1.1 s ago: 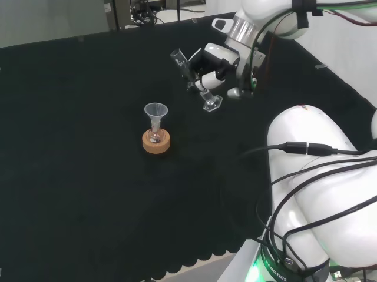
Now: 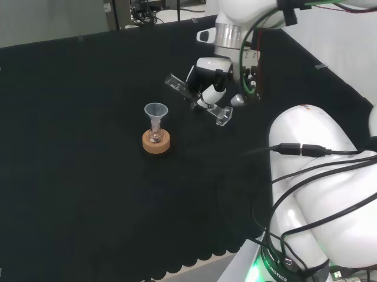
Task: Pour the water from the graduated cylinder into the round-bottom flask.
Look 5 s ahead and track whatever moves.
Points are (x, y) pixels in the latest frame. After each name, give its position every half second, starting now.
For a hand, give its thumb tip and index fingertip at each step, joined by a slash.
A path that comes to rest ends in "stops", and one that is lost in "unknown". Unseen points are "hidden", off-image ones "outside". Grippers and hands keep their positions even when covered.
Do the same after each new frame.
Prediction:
clear glass graduated cylinder: (197, 98) (193, 101) (204, 102) (204, 104) (203, 105) (200, 105) (198, 103) (197, 102) (195, 101) stops
white and black robot hand: (193, 106)/(187, 94) (188, 109)/(183, 99) (199, 109)/(193, 100) (199, 111)/(192, 103) (198, 112)/(190, 105) (196, 112)/(187, 106) (193, 111)/(185, 105) (192, 110)/(184, 104) (191, 110)/(183, 104) stops

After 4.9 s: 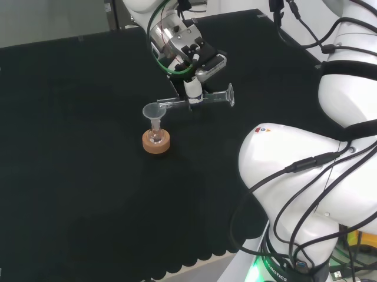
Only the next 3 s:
white and black robot hand: (190, 108)/(182, 103) (190, 106)/(181, 101) (191, 105)/(182, 101) (191, 106)/(182, 101) (189, 105)/(181, 101) (190, 104)/(181, 99) (191, 102)/(183, 96)

